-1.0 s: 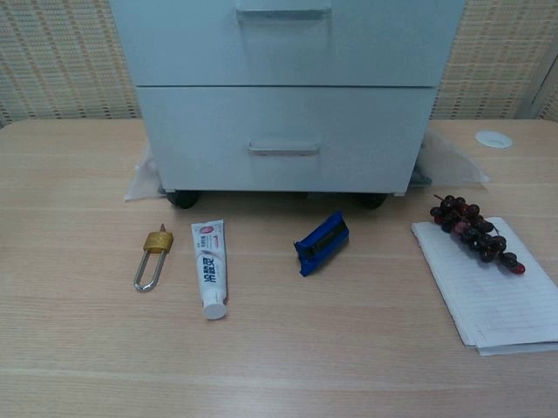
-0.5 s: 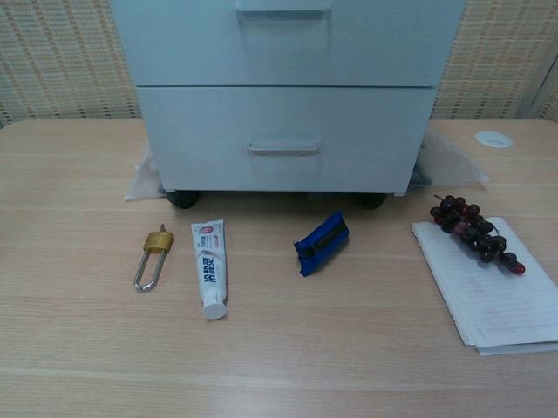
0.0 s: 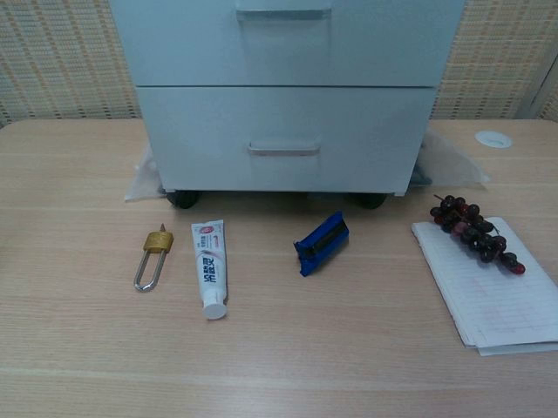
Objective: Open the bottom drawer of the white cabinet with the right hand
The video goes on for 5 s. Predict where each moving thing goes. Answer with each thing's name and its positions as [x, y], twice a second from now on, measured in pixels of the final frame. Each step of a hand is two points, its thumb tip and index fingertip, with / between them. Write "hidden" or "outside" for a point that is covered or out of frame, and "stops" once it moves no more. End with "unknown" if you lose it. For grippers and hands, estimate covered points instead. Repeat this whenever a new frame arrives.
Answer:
white cabinet drawer with handle: [285, 138] [285, 138] [285, 138] [285, 138] [285, 140] [285, 145] [285, 150] [285, 158] [284, 169] [284, 181] [284, 183]
right robot hand: outside [463, 147]/[405, 103] [376, 154]/[329, 122] [342, 163]/[303, 136] [330, 172]/[292, 146] [328, 182]/[288, 155] [325, 192]/[285, 165] [328, 208]/[284, 180] [329, 229]/[283, 200] [332, 235]/[273, 203] [357, 179]/[274, 132]

